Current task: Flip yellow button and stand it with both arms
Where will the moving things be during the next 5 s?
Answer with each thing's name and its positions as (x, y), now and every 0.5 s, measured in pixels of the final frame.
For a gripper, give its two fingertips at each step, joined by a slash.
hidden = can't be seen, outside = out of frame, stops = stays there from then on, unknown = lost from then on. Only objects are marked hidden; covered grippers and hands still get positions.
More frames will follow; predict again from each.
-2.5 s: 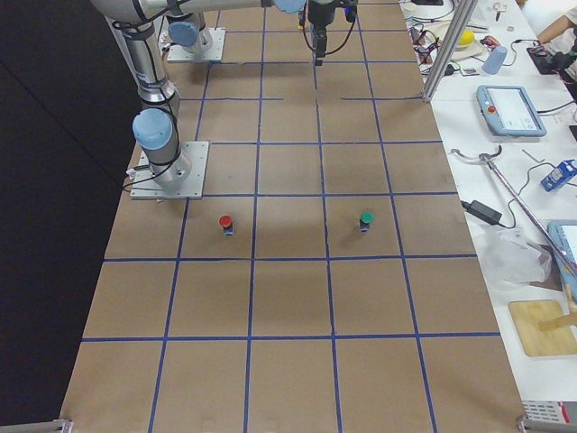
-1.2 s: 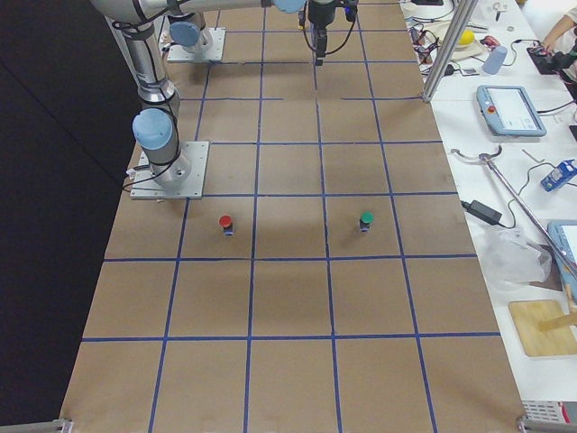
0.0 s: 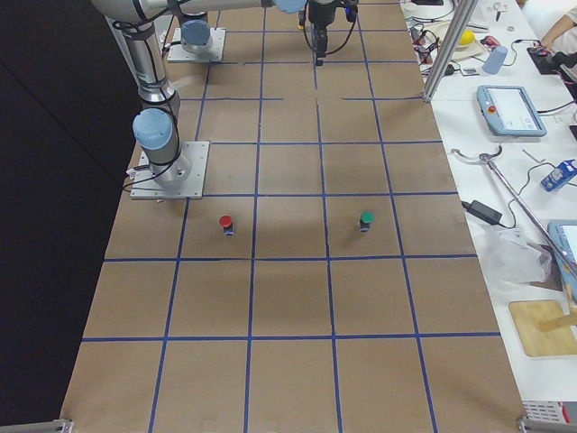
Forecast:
robot's left gripper: outside/(307, 3) outside/(309, 4) (304, 5)/(306, 14) (302, 8)/(305, 17) (300, 11)/(301, 16) (301, 8)/(302, 11) outside outside outside (328, 6)/outside (330, 8)/(337, 1)
robot's right gripper: (317, 48)/(319, 65) (317, 48)/(319, 65) (317, 48)/(319, 65) (317, 48)/(319, 65) (317, 48)/(319, 65) (317, 48)/(319, 65) (317, 48)/(319, 65) (319, 49)/(320, 67) (315, 56)/(310, 77) (317, 49)/(309, 74) (324, 27)/(311, 53)

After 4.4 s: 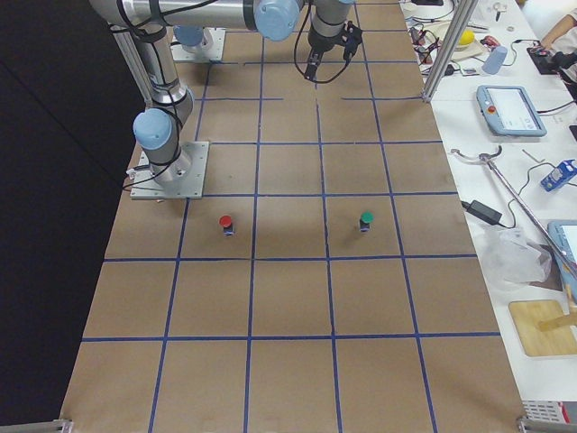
robot's left gripper: (328, 6)/outside (330, 7)/(337, 0) (327, 12)/(334, 5) (325, 14)/(332, 7) (323, 15)/(330, 8) (323, 12)/(331, 5) (324, 9)/(332, 1) (318, 8)/outside (319, 11)/outside (323, 11)/(338, 7) outside/(322, 4)
robot's right gripper: (317, 53)/(308, 77) (322, 29)/(310, 55) (336, 14)/(321, 40) (339, 2)/(324, 28) (338, 5)/(324, 27) (335, 12)/(328, 23) (335, 11)/(328, 22) (335, 11)/(328, 23) (329, 32)/(323, 43) (322, 68)/(317, 78) (317, 107)/(316, 116)

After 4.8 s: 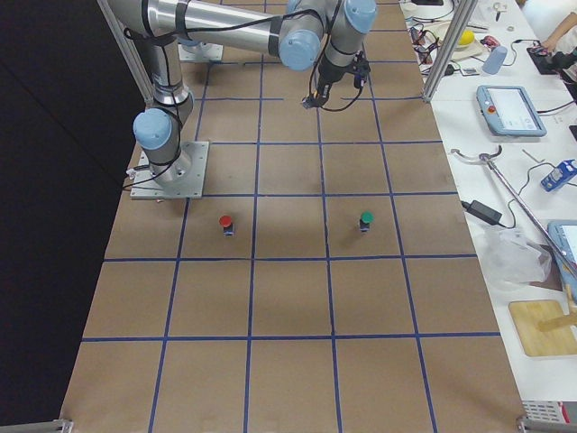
yellow push button: (308, 102) (308, 138) (308, 175) (305, 199) (298, 210) (291, 222) stops
robot's left gripper: outside/(327, 5) outside/(314, 4) outside outside outside stops
robot's right gripper: (317, 95)/(316, 105) (320, 131)/(321, 141) (318, 166)/(322, 176) (306, 202)/(310, 212) (297, 213)/(301, 222) (293, 215)/(297, 226) (292, 209)/(298, 227) (301, 183)/(308, 205) (312, 130)/(317, 154) (308, 69)/(309, 90) (301, 47)/(300, 66)

